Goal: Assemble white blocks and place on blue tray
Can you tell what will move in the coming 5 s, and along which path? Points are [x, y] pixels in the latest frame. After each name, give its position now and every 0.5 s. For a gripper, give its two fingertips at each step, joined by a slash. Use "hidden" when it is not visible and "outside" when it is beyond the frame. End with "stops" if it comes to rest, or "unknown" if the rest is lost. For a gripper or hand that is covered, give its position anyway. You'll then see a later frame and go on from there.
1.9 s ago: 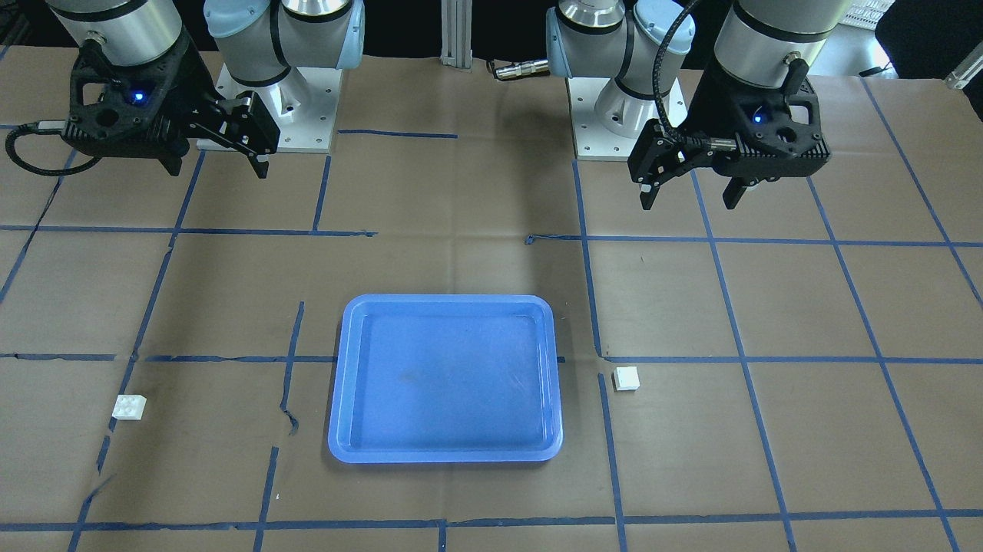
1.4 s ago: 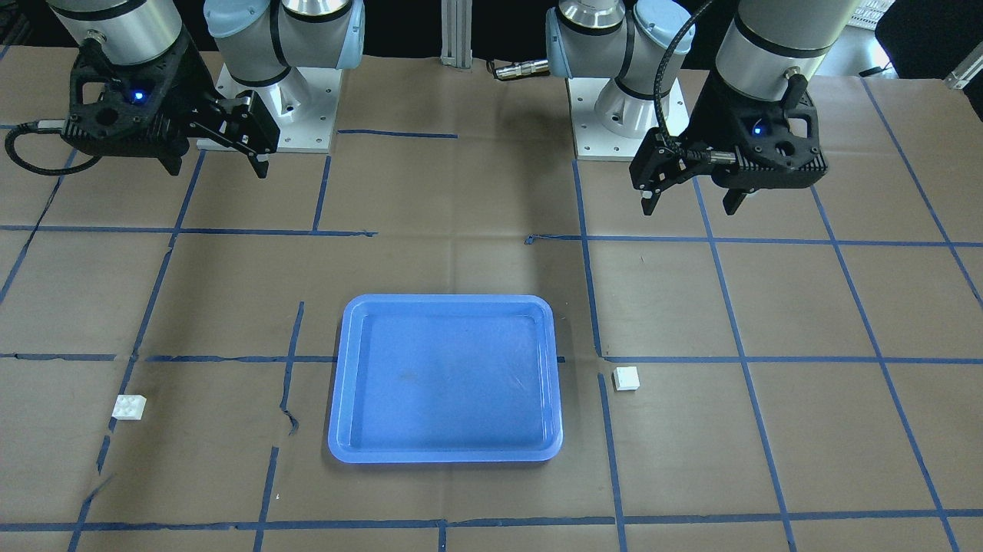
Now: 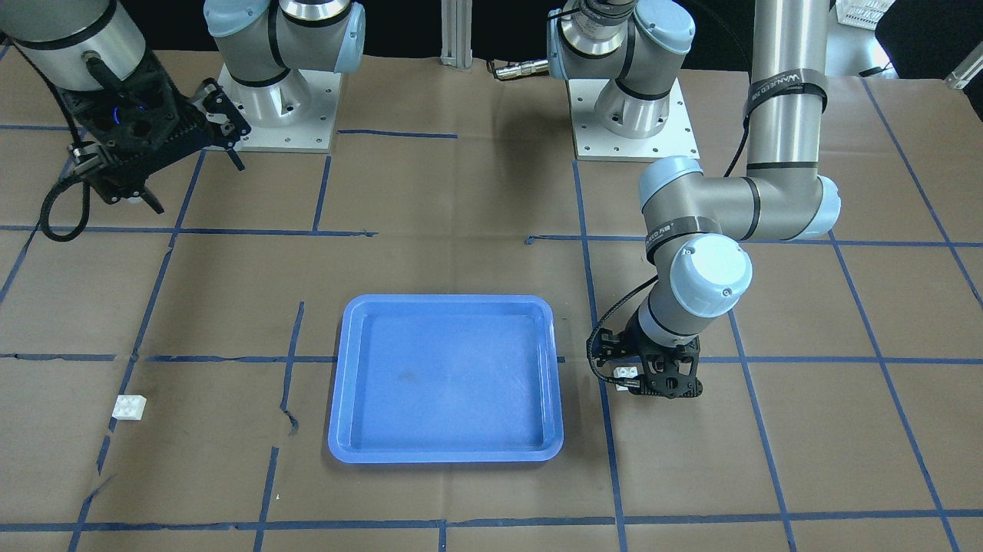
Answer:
small white block: [625, 377] [625, 379] [625, 381] hidden hidden hidden hidden hidden hidden [461, 353] [461, 353]
small white block: [129, 406] [129, 406] [129, 406] [129, 406] [129, 406] [129, 406] [129, 406] [129, 406] [126, 407] [123, 408] [175, 388]
robot's left gripper: [658, 363]/[603, 362] [653, 376]/[602, 373] [640, 384]/[616, 382] [614, 388]/[592, 381] [515, 369]/[501, 353] [485, 366]/[482, 346] [478, 369]/[476, 350] [463, 362]/[462, 343] [461, 368]/[459, 330] [458, 331]/[455, 278] [486, 240]/[480, 181]
robot's right gripper: [237, 167]/[164, 204] [150, 184]/[99, 244] [58, 235]/[24, 302] [60, 304]/[30, 370] [95, 355]/[78, 416] [116, 371]/[99, 430] [126, 374]/[109, 432] [128, 376]/[113, 430] [130, 389]/[121, 419] [121, 395]/[114, 418] [120, 385]/[113, 409]

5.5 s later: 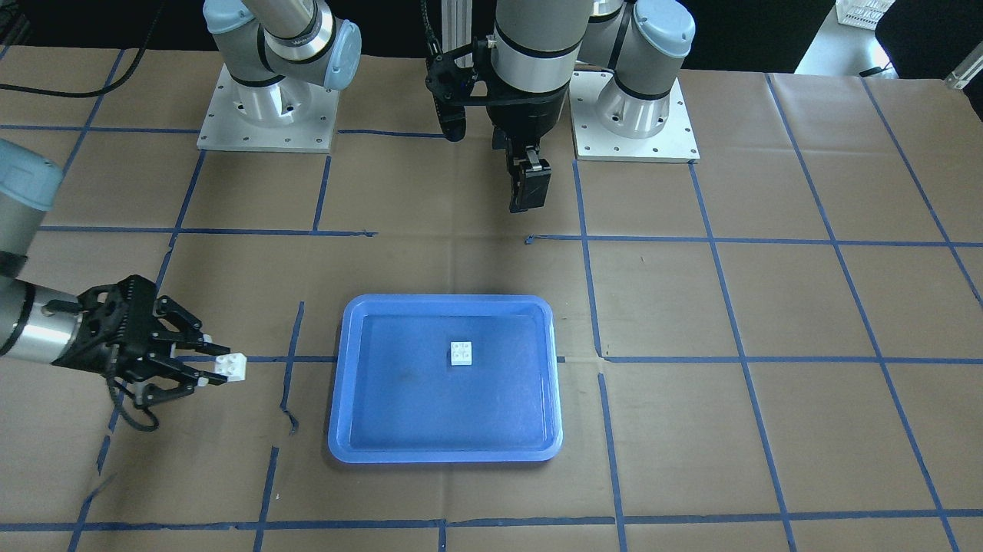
small white block: [230, 366] [309, 364] [387, 362] [430, 359] [440, 354] stops
robot's left gripper: [522, 210]/[503, 152] [608, 202]/[547, 165] [684, 174]/[606, 166] [693, 166]/[616, 165] [694, 165]/[617, 164] [703, 163]/[625, 163] [712, 164]/[635, 165] stops
robot's right gripper: [227, 356]/[224, 379] [336, 355]/[334, 377] [406, 350]/[405, 370] [431, 348]/[430, 368] [438, 343]/[437, 362] [439, 342]/[438, 361] [439, 342]/[438, 362] [438, 330]/[433, 373] [428, 328]/[414, 380] [390, 318]/[362, 367] [332, 298]/[283, 334]

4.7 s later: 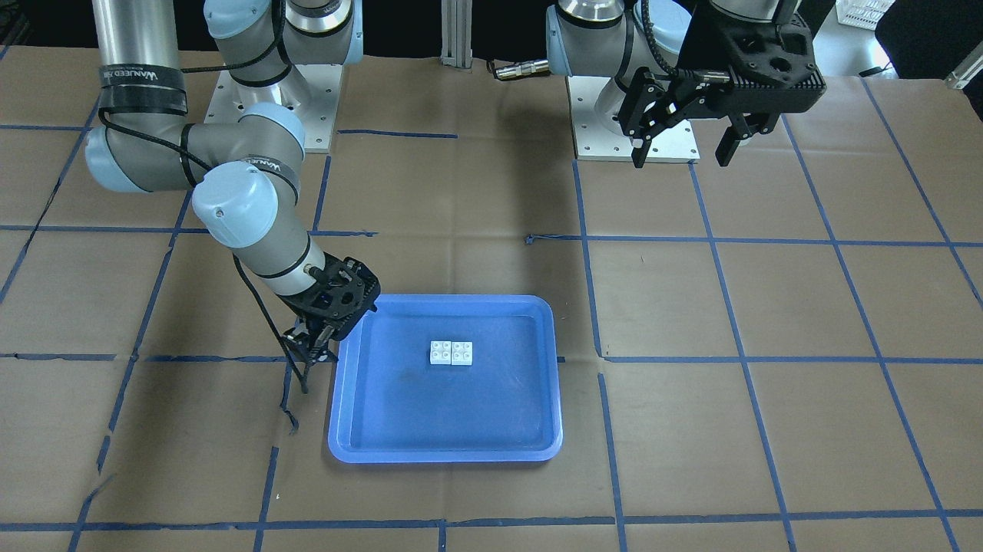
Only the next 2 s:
robot's right gripper: [373, 311]/[339, 358] [314, 287]/[256, 316] [281, 233]/[211, 238] [289, 188]/[215, 186] [284, 185]/[207, 183]

